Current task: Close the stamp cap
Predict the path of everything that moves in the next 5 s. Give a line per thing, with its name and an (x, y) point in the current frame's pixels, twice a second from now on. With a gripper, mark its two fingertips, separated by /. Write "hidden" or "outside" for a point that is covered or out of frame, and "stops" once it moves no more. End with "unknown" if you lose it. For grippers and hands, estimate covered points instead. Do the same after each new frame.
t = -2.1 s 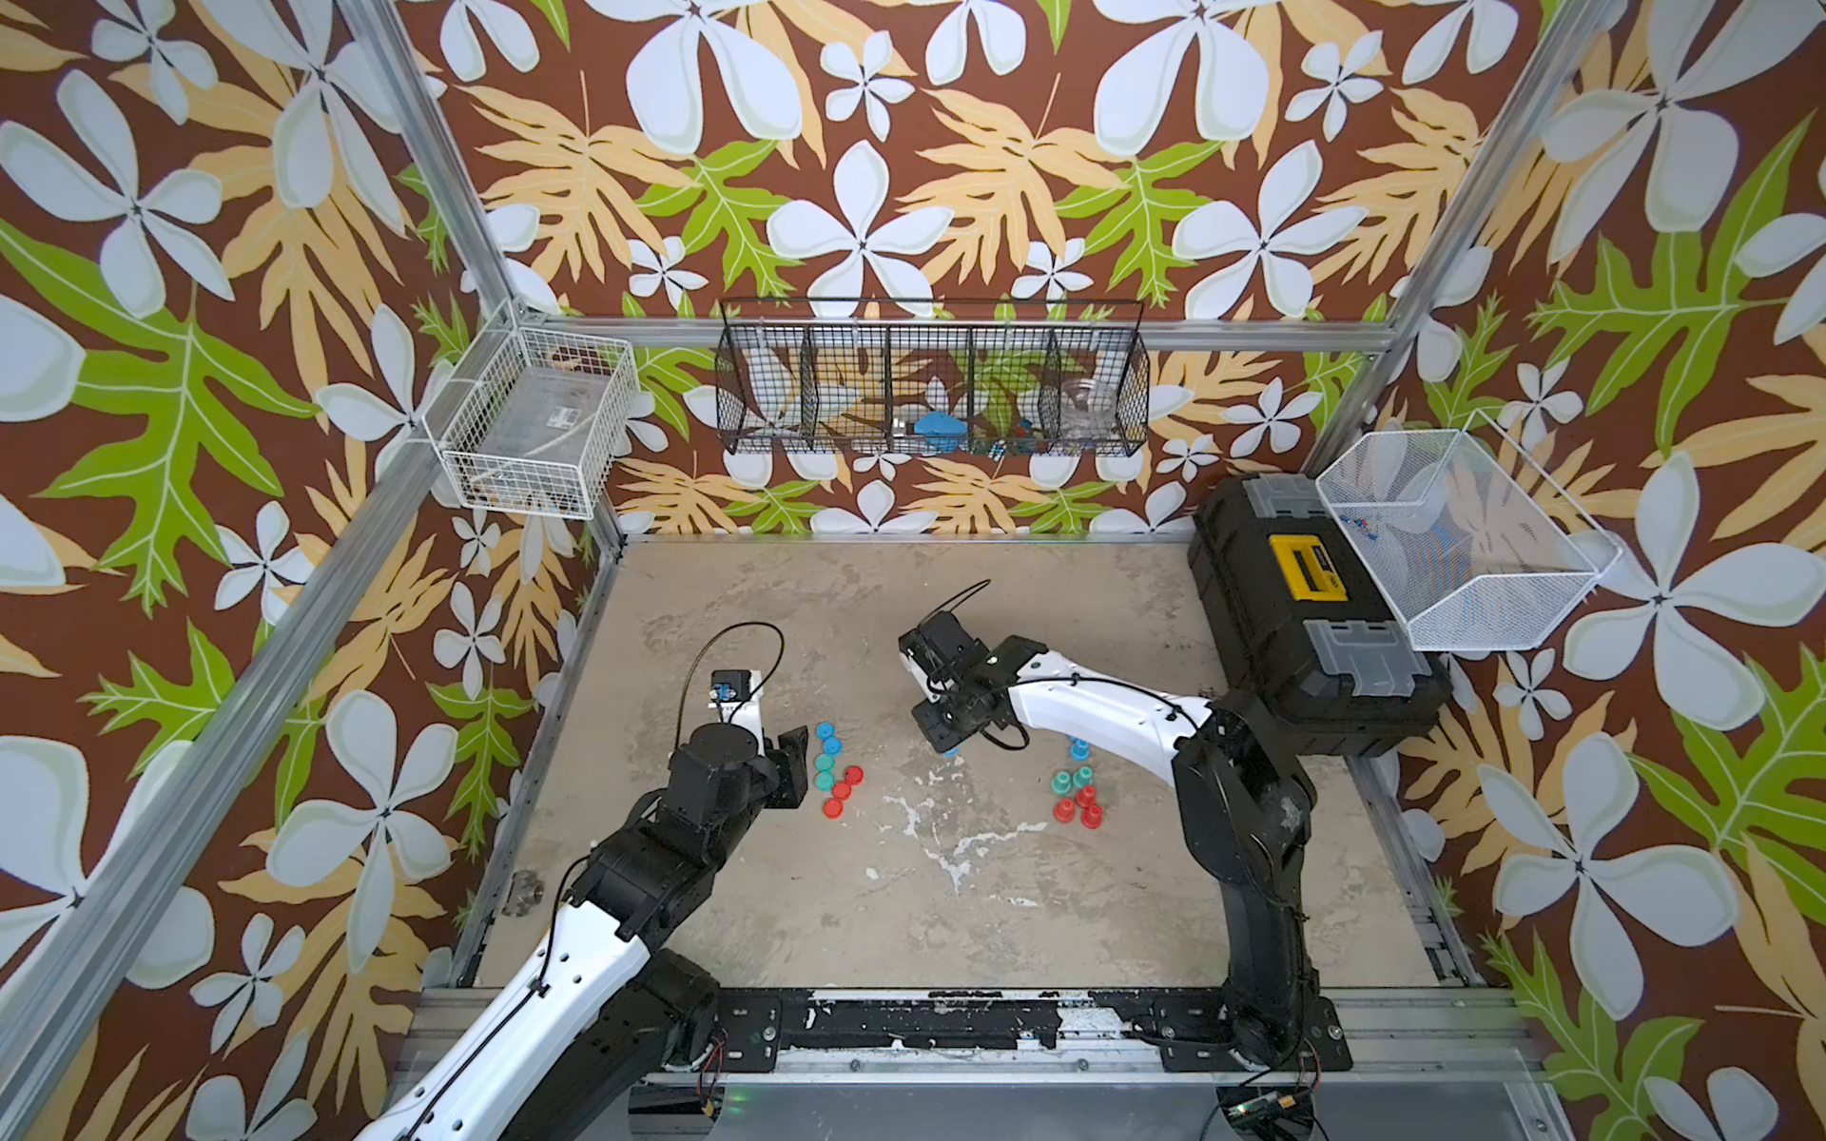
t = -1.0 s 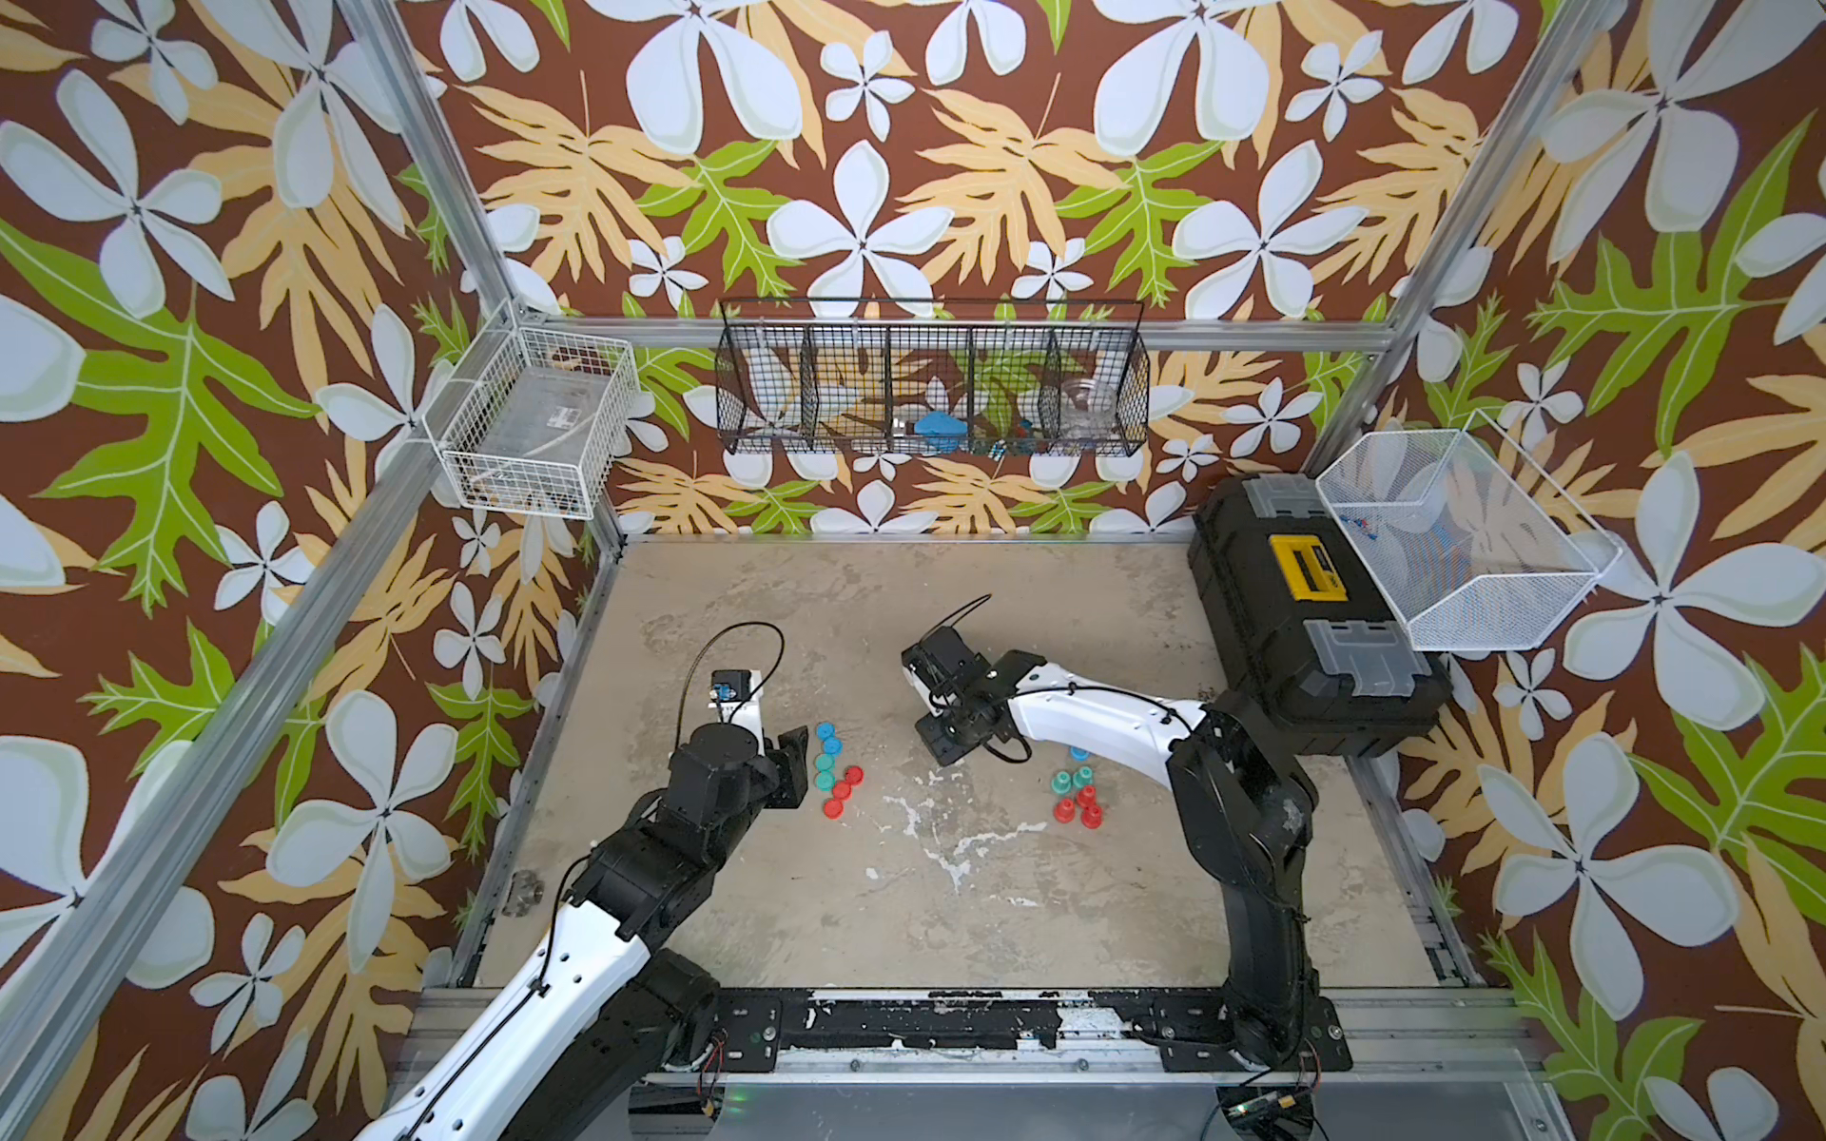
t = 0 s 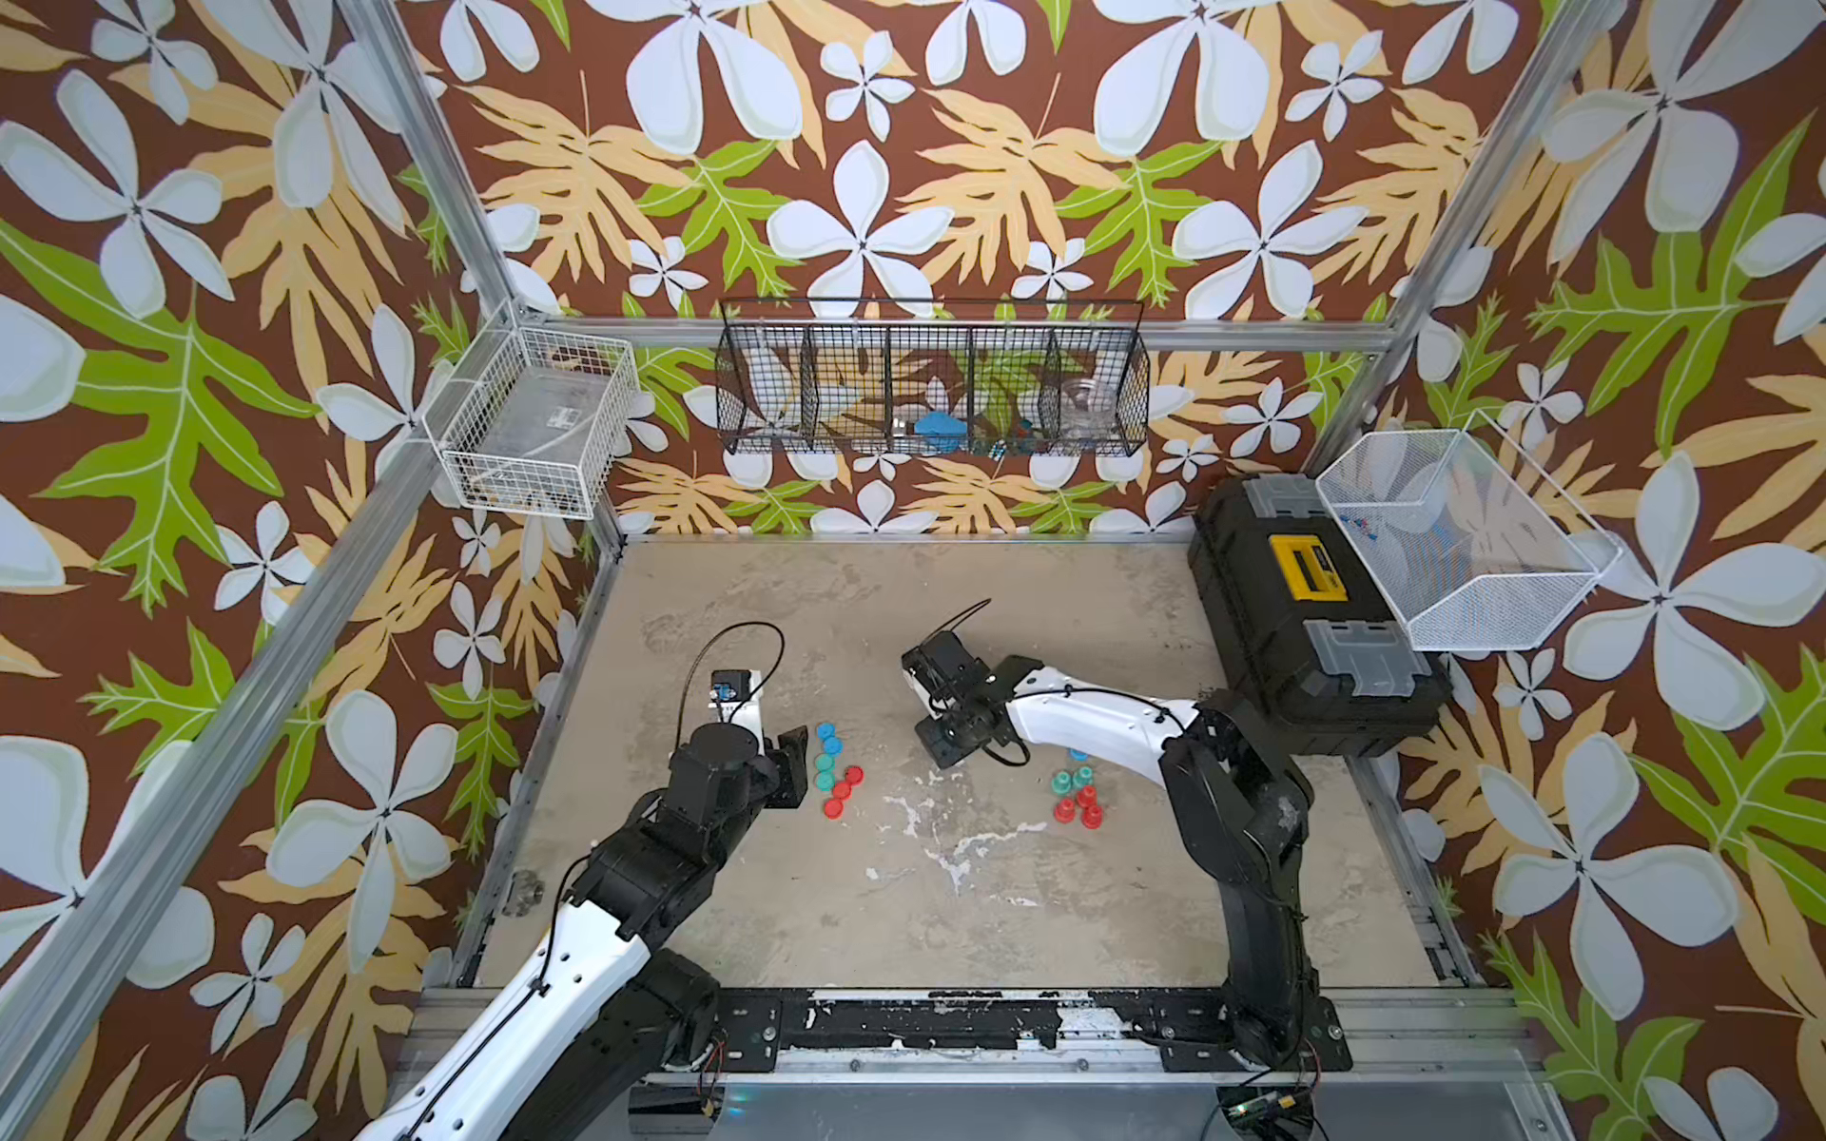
robot's right gripper: (939, 742)/(948, 736) (943, 745)/(952, 739) (937, 740)/(947, 734) (937, 738)/(946, 732) (945, 739)/(954, 734) (952, 735)/(961, 729) (984, 687)/(994, 682) (977, 653)/(987, 649) (976, 630)/(986, 626) stops

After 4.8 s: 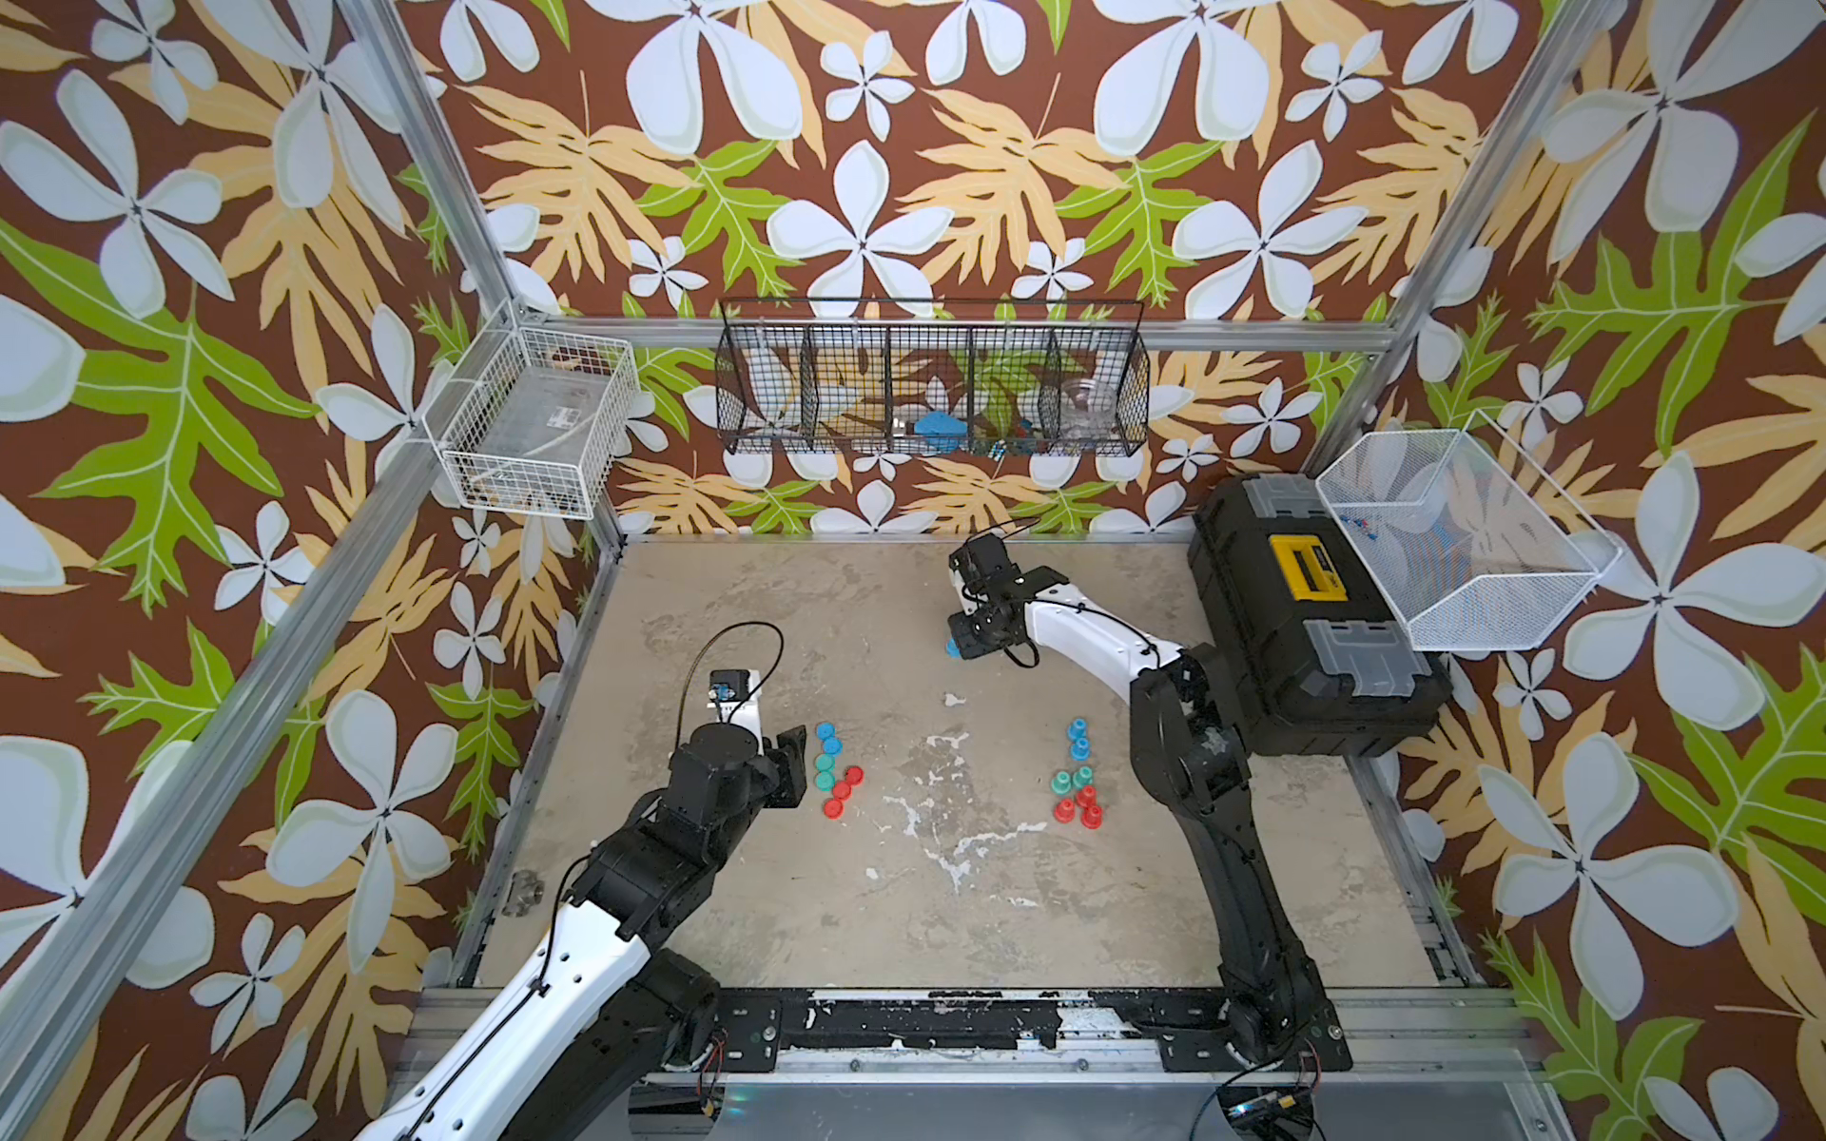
robot's left gripper: (762, 732)/(804, 731) (762, 732)/(803, 731) (762, 732)/(803, 731) (762, 732)/(803, 731) (761, 732)/(803, 731) (767, 736)/(809, 735) (811, 731)/(849, 726) (826, 715)/(861, 706) stops
robot's right gripper: (969, 638)/(978, 635) (968, 643)/(978, 639) (968, 643)/(978, 639) (967, 647)/(984, 641) (969, 636)/(988, 629) (1031, 693)/(1053, 684) (1085, 738)/(1110, 730) (1102, 753)/(1129, 746) stops

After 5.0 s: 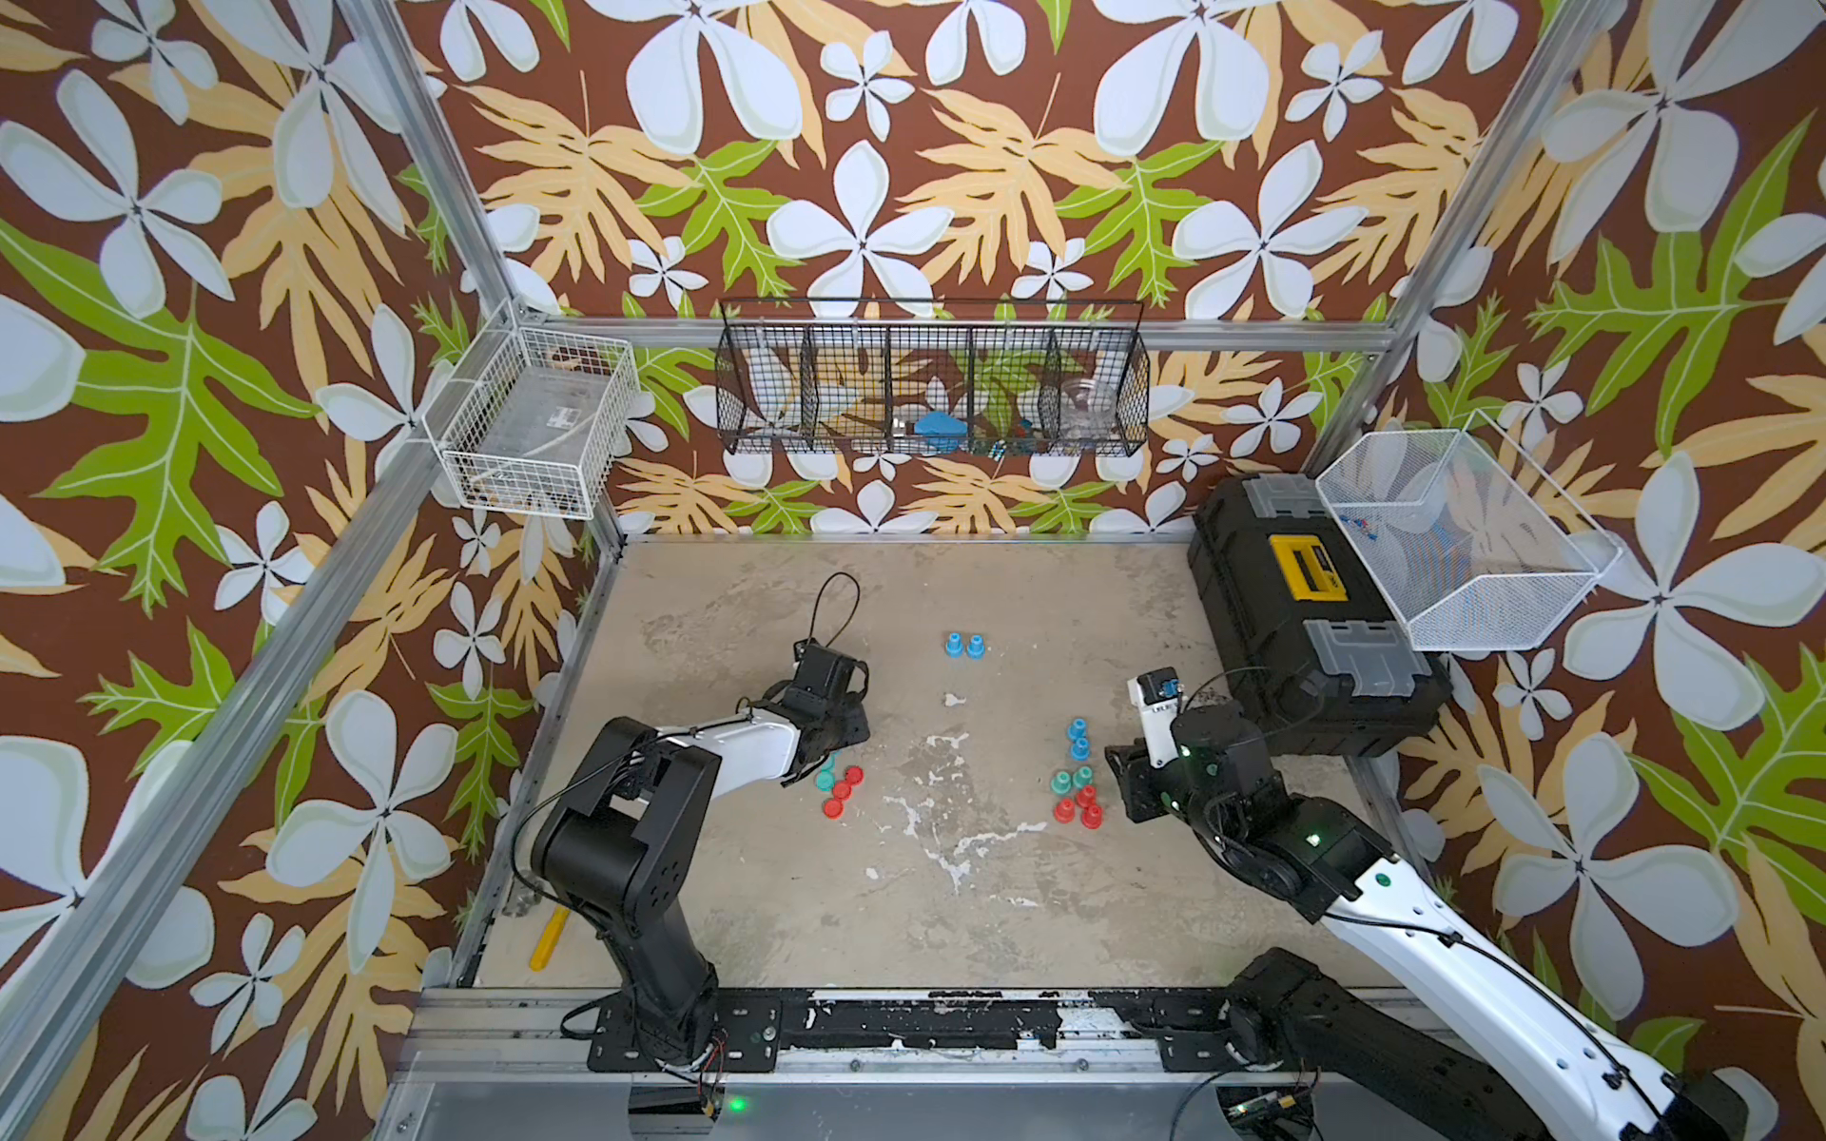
robot's left gripper: (831, 726)/(860, 717) (855, 723)/(874, 719) (879, 726)/(884, 725) (888, 734)/(889, 734) (955, 751)/(956, 751) (949, 758)/(962, 760) (941, 722)/(963, 725) (812, 699)/(840, 699) (778, 736)/(806, 738) stops
robot's right gripper: (1106, 752)/(1132, 746) (1108, 751)/(1134, 745) (1110, 750)/(1135, 744) (1109, 750)/(1135, 744) (1109, 751)/(1134, 745) (1109, 751)/(1134, 744) (1097, 750)/(1125, 743) (1068, 722)/(1098, 716) (1067, 716)/(1095, 711) (1070, 725)/(1094, 721) (1070, 727)/(1087, 724)

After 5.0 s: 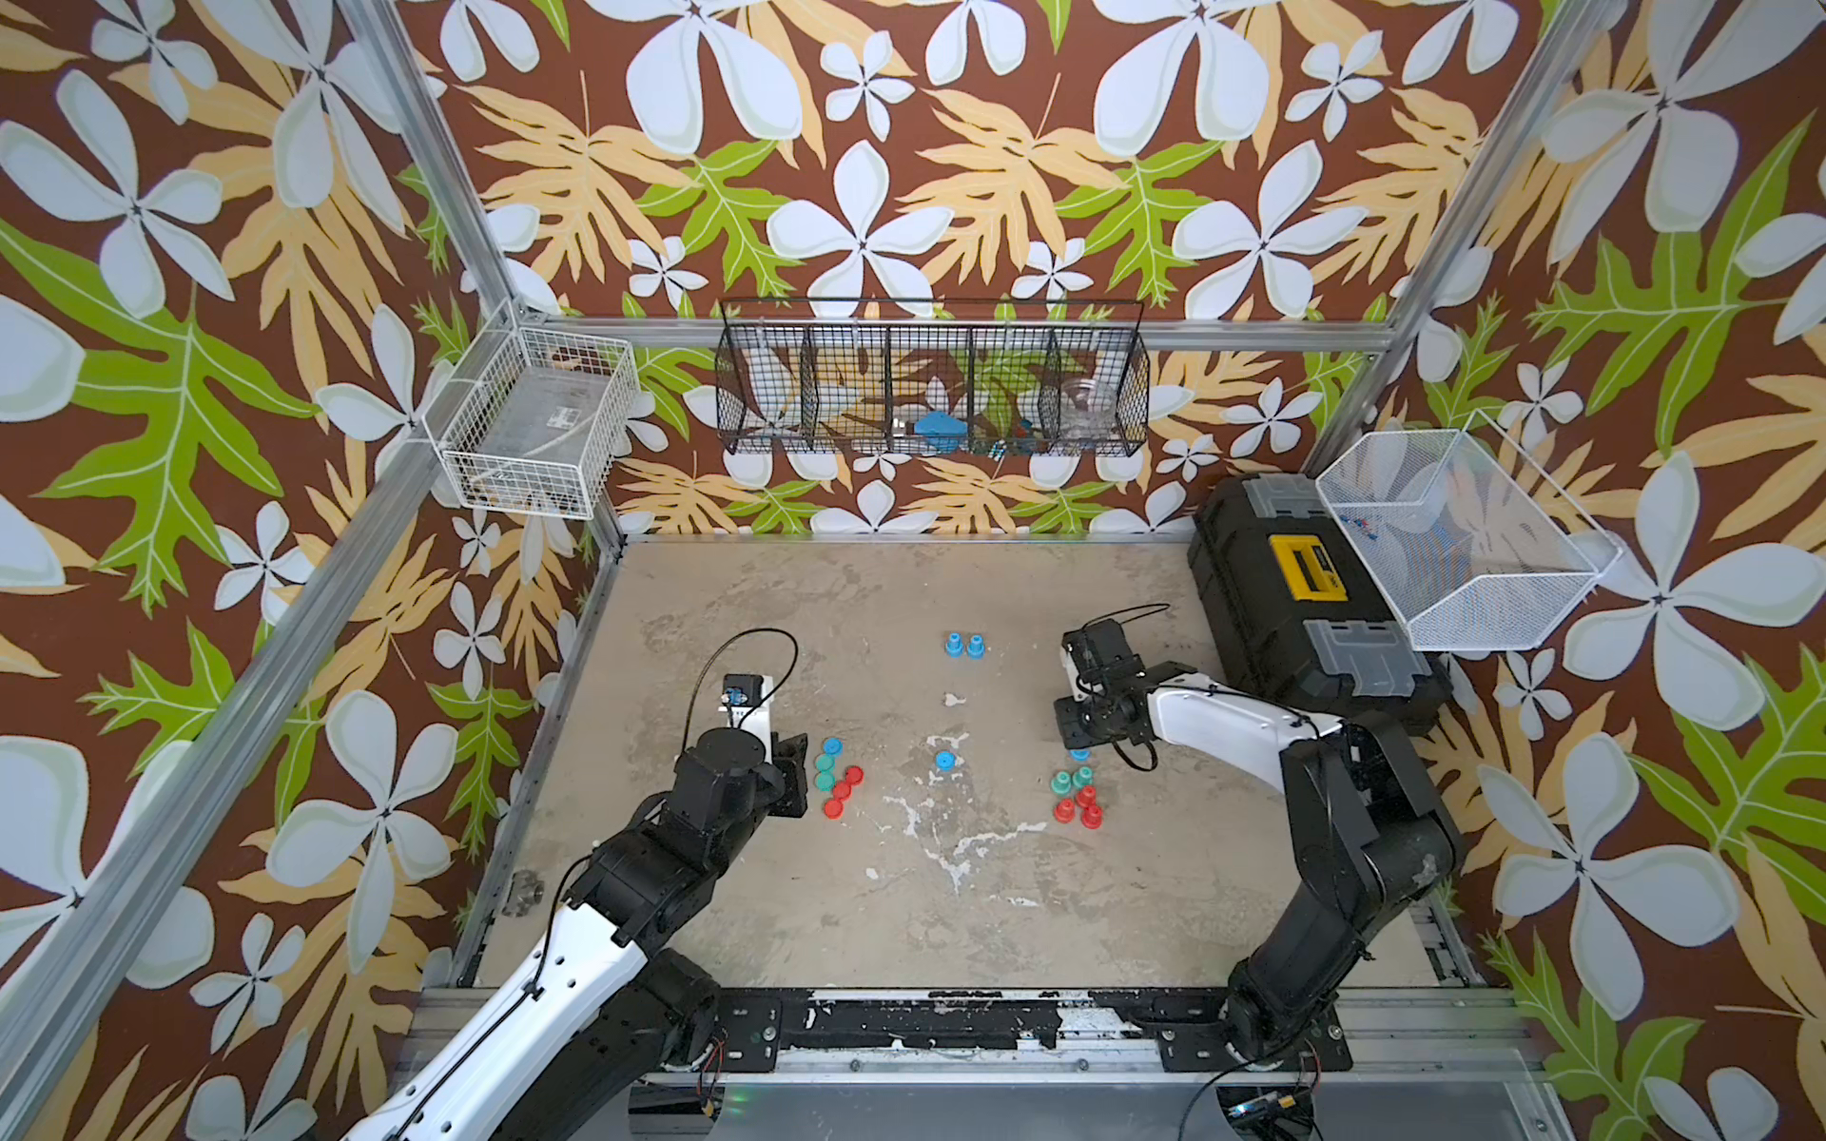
robot's right gripper: (1070, 727)/(1087, 724) (1072, 720)/(1083, 718) (1003, 721)/(1013, 717) (956, 734)/(966, 729) (936, 747)/(946, 742) stops

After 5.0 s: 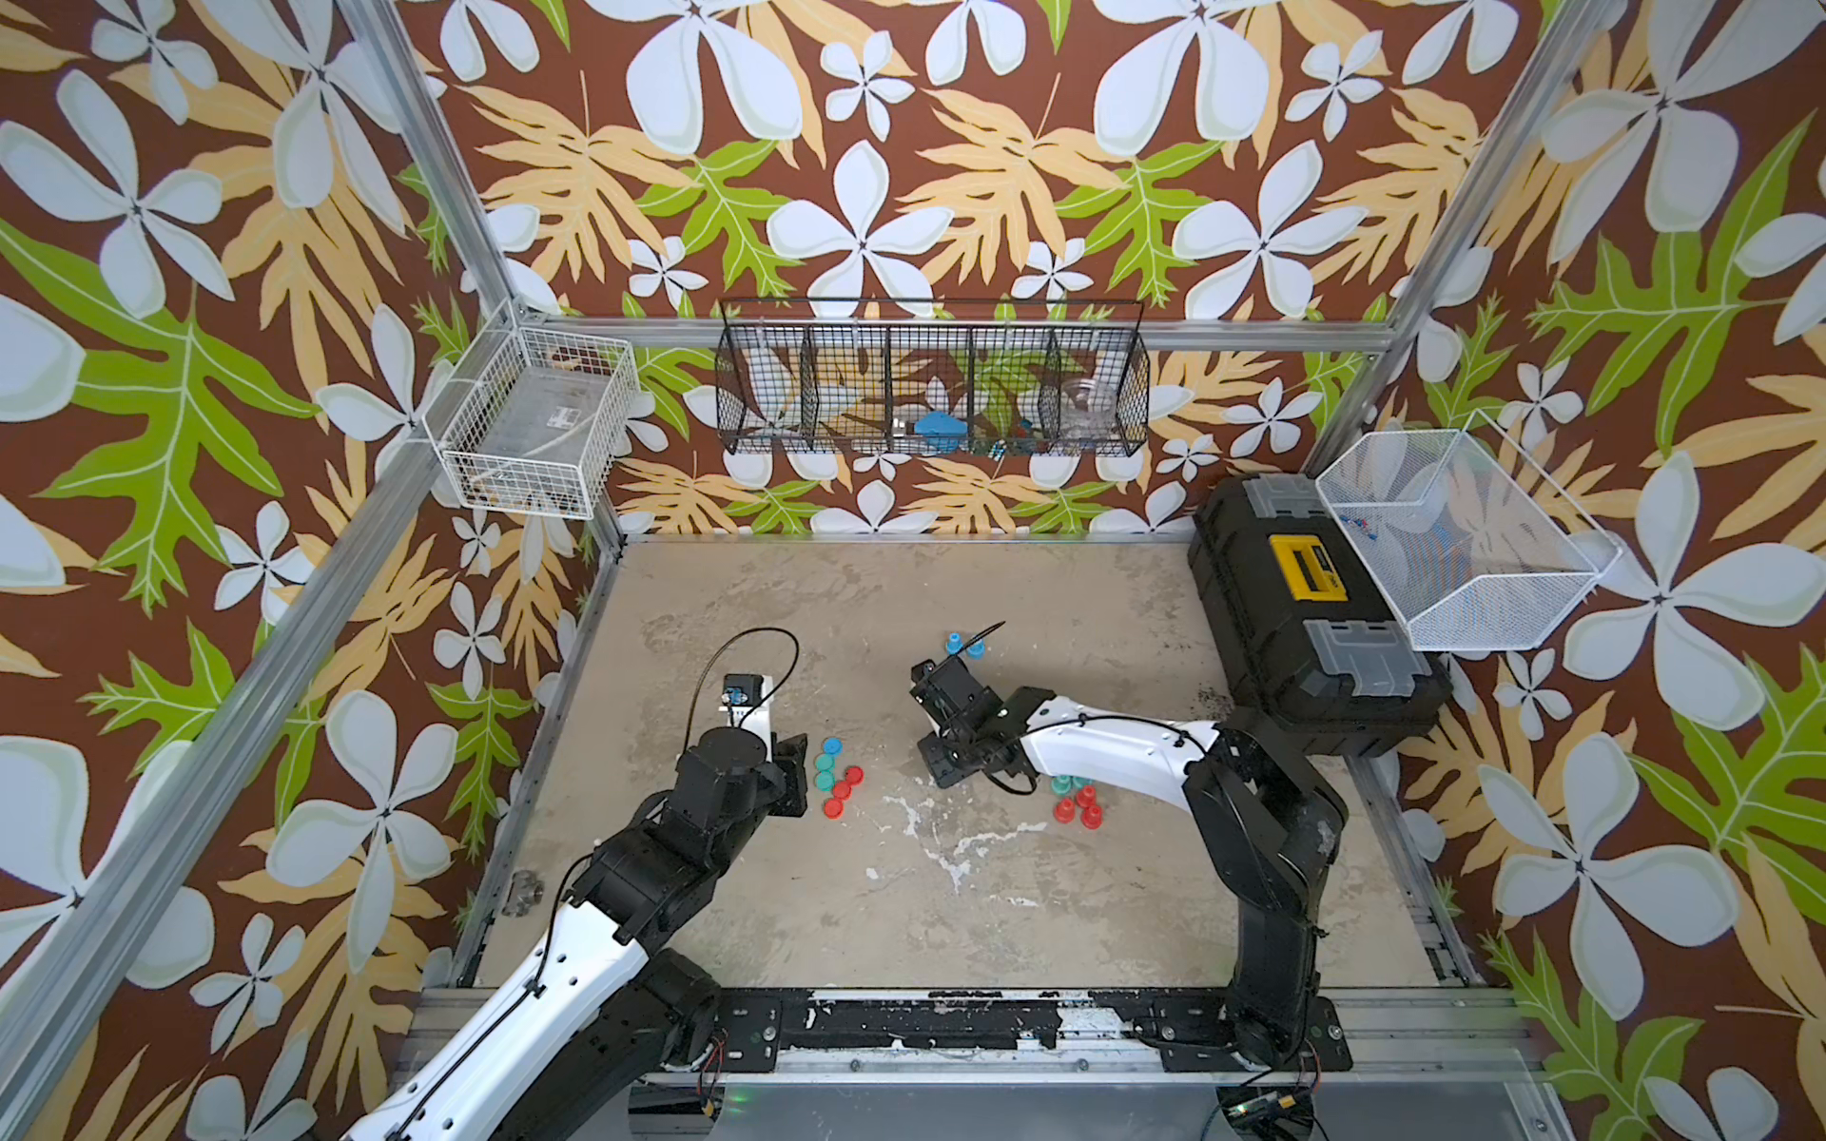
robot's right gripper: (939, 754)/(948, 749) (934, 752)/(943, 748) (973, 701)/(983, 697) (993, 655)/(1003, 652) (991, 648)/(1000, 646) (991, 646)/(1000, 643) (989, 643)/(998, 641) (991, 644)/(1001, 641) (991, 644)/(1001, 642) (985, 641)/(1006, 636) (989, 633)/(1012, 627)

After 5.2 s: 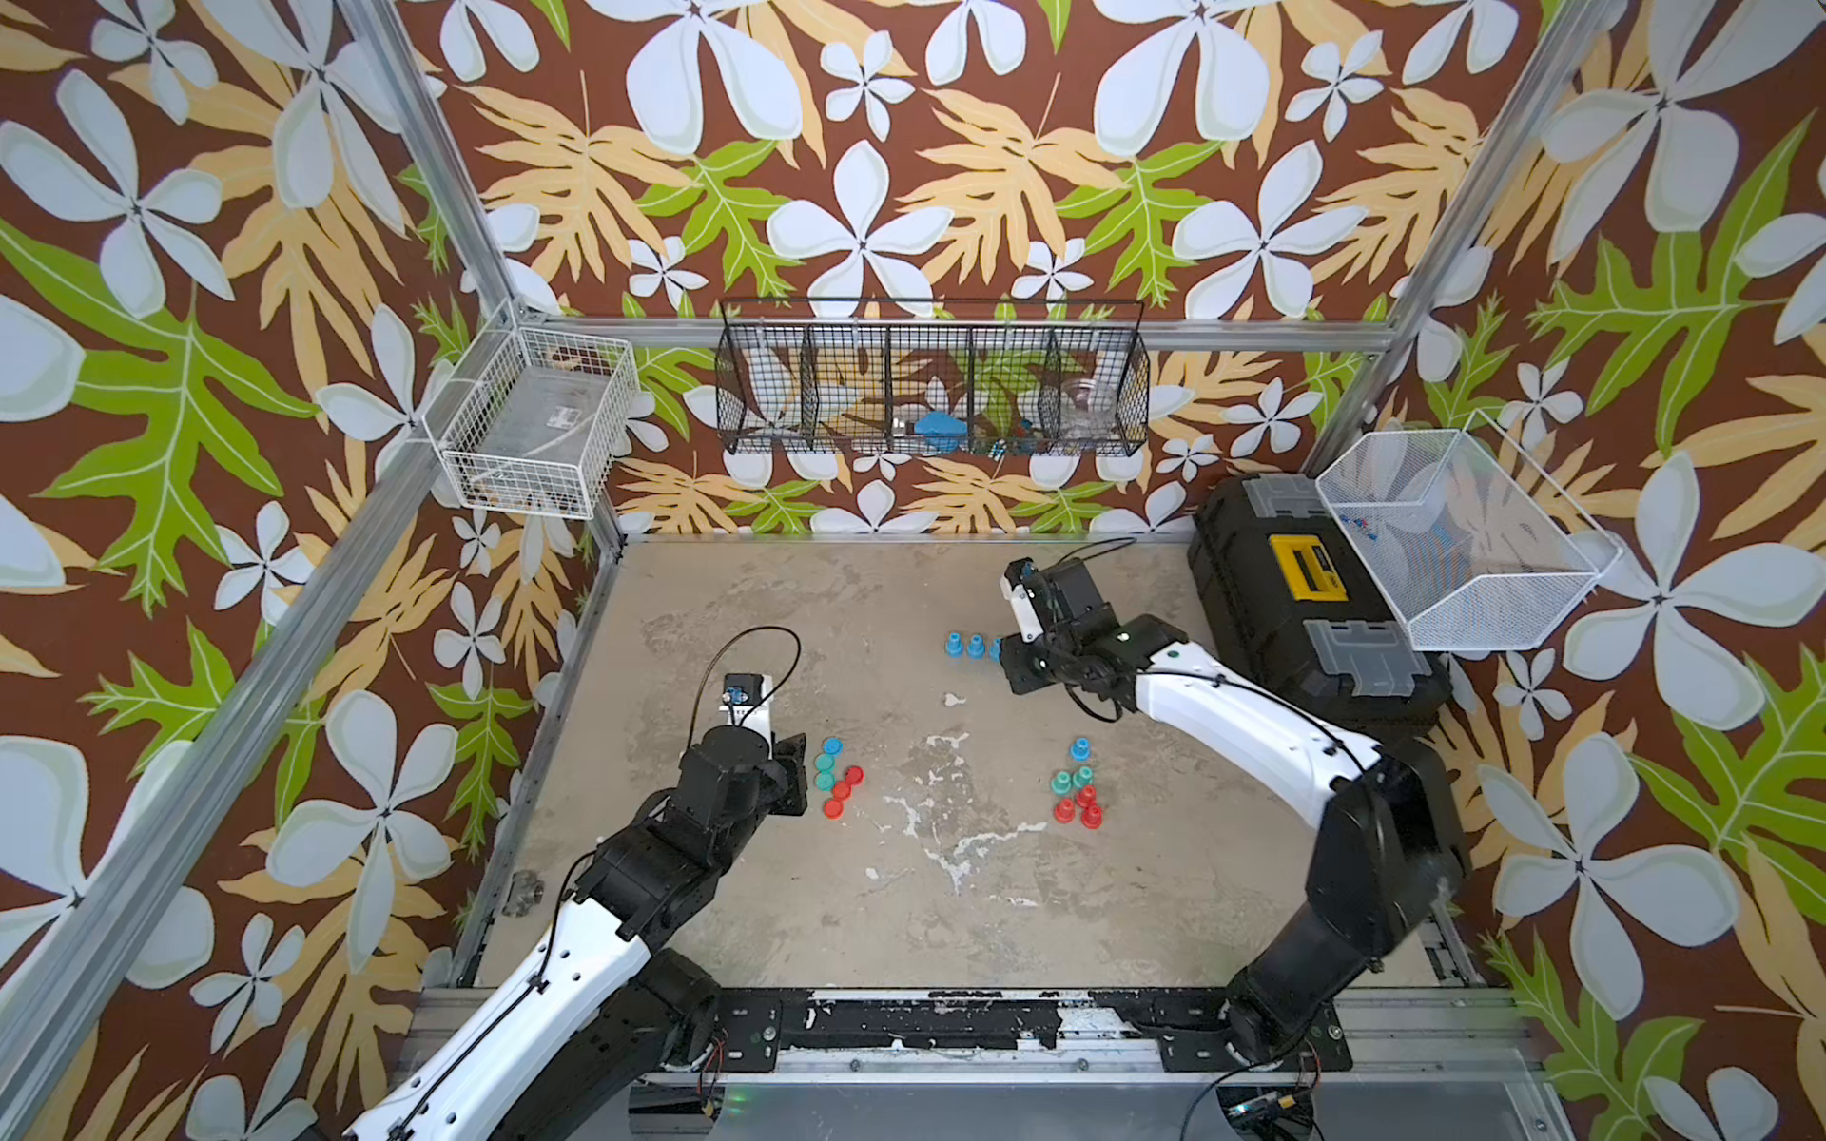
blue stamp cap: (833, 747) (833, 747) hidden hidden hidden hidden hidden hidden hidden hidden (933, 767)
robot's left gripper: (775, 738)/(804, 739) (792, 737)/(821, 736) (833, 750)/(859, 746) (837, 742)/(861, 737) (836, 741)/(859, 735) (834, 746)/(858, 741) (863, 740)/(886, 736) (939, 758)/(962, 758) (941, 765)/(964, 766) (931, 755)/(955, 756) (837, 724)/(864, 725)
robot's right gripper: (1001, 658)/(1025, 651) (1080, 727)/(1107, 719) (1102, 754)/(1130, 746) (1100, 757)/(1128, 748) (1098, 758)/(1127, 750) (1098, 758)/(1126, 750) (1099, 758)/(1126, 750) (1100, 757)/(1128, 749) (1100, 757)/(1128, 749) (1097, 757)/(1126, 749) (1080, 748)/(1109, 743)

